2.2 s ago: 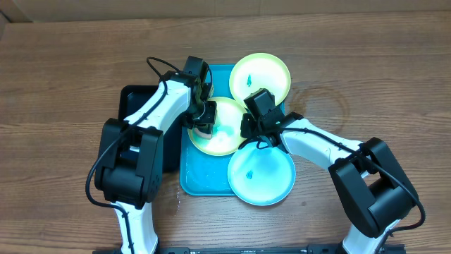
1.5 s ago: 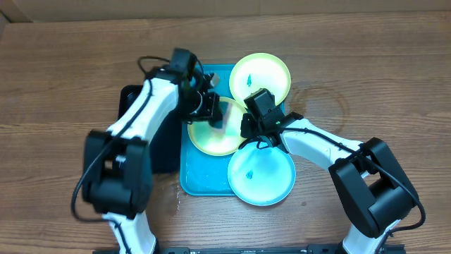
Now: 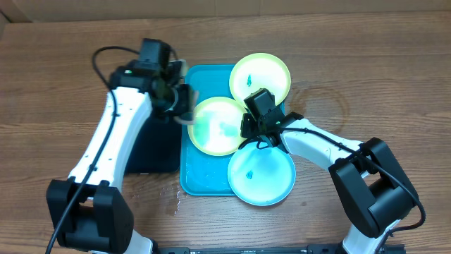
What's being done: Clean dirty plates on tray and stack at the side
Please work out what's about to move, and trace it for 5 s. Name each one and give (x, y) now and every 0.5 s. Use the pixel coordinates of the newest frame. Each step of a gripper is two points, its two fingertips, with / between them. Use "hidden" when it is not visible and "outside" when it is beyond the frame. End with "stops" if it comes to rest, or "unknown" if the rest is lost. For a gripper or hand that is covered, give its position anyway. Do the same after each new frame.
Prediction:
yellow-green plate: (217, 126) (217, 126) (217, 126) (217, 126) (217, 126) (217, 126) (216, 126) (216, 126) (214, 123) (209, 115) (192, 118)
dark green sponge: (187, 109) (172, 124) (157, 139) (151, 145) (151, 143) stops
robot's left gripper: (184, 109)/(184, 109) (146, 122)/(146, 122) (150, 136)/(151, 136) (149, 140)/(153, 140) (138, 134)/(165, 130) (120, 109)/(159, 101) (110, 114)/(151, 105) (104, 119)/(144, 107) (95, 121)/(135, 106) stops
robot's right gripper: (249, 127)/(249, 127) (249, 127)/(249, 127) (249, 127)/(249, 127) (249, 127)/(249, 127) (249, 127)/(249, 127) (247, 126)/(250, 126) (248, 125)/(248, 125) (247, 126)/(247, 126) (247, 123)/(247, 123) (242, 114)/(242, 114) (227, 112)/(228, 112)

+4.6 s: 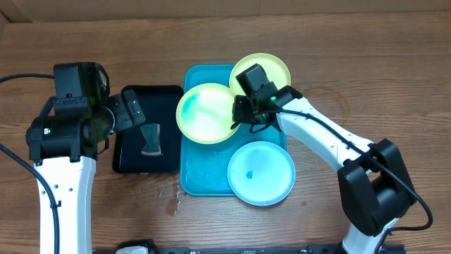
yellow-green plate: (208, 114) (189, 119) (163, 121) (154, 115) (150, 109) (144, 102) (137, 89) (131, 75) (126, 71) (127, 73) (128, 74)
robot's right gripper: (241, 114)/(241, 114) (222, 115)/(222, 115) (195, 116)/(195, 116) (190, 109)/(190, 109) (186, 100)/(186, 100) (182, 95)/(182, 95) (177, 76)/(177, 76) (171, 62)/(171, 62) (164, 60)/(164, 60) stops

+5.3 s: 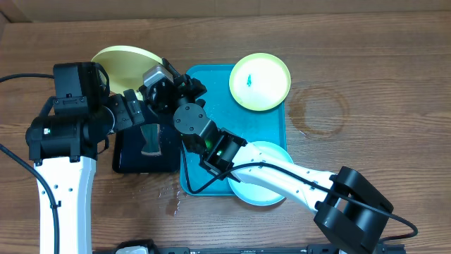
yellow-green plate: (128, 74) (130, 75) (137, 77) (148, 80) (140, 74) (138, 78) (137, 80) (142, 83) (189, 74) (246, 60) (301, 80)
robot's right gripper: (166, 63)/(166, 63) (167, 65)/(167, 65) (173, 67)/(173, 67) (193, 73)/(193, 73) (184, 61)/(184, 61) (176, 65)/(176, 65) (176, 65)/(176, 65) (180, 69)/(181, 69) (211, 81)/(211, 81) (273, 72)/(273, 72) (339, 102)/(339, 102)

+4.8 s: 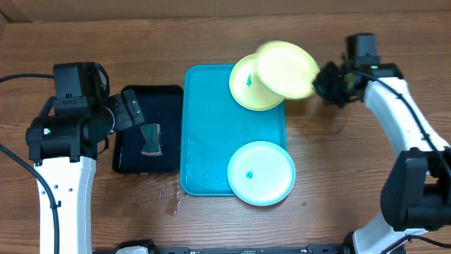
yellow-green plate: (288, 70) (321, 95) (323, 109) (323, 111) stops
light blue plate: (261, 174) (261, 174) (261, 174) (261, 174) (261, 174) (261, 174) (261, 174) (252, 162) (242, 151) (239, 139) (233, 131)
robot's right gripper: (317, 90)/(317, 90) (350, 112)/(350, 112) (349, 129)/(349, 129) (341, 135)/(346, 139) (311, 144)/(327, 154) (295, 161)/(313, 167) (283, 171)/(302, 175) (285, 179)/(302, 182) (278, 169)/(278, 169) (265, 146)/(265, 146) (263, 140)/(263, 140)

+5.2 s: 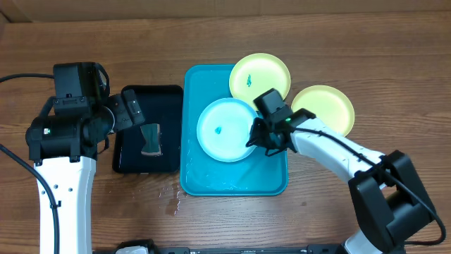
robot's left gripper: (95, 122)/(135, 106) (95, 122)/(135, 106) (95, 122)/(135, 106) (95, 122)/(135, 106) (95, 122)/(135, 106) (95, 121)/(135, 106) (123, 126)/(147, 117) (143, 142)/(162, 136) (142, 138)/(158, 133) (147, 142)/(158, 138) (151, 143)/(154, 142)
robot's right gripper: (258, 139)/(258, 139) (250, 140)/(259, 142) (254, 139)/(255, 139) (250, 145)/(253, 146) (254, 141)/(258, 142) (254, 144)/(257, 145) stops

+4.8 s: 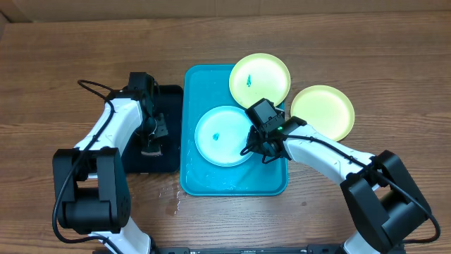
dark green sponge: (151, 140) (153, 144) (152, 131) (154, 136) (153, 138) (153, 141) (142, 116) (137, 123) (144, 129) (154, 107) (207, 120)
robot's left gripper: (148, 142)/(158, 140) (152, 142)/(153, 142) (152, 128)/(152, 128) (154, 134)/(154, 134) (153, 132)/(154, 132) (153, 139)/(153, 139) (140, 111)/(140, 111) (138, 117)/(138, 117) (145, 130)/(145, 130) (147, 100)/(147, 100) (212, 117)/(212, 117)

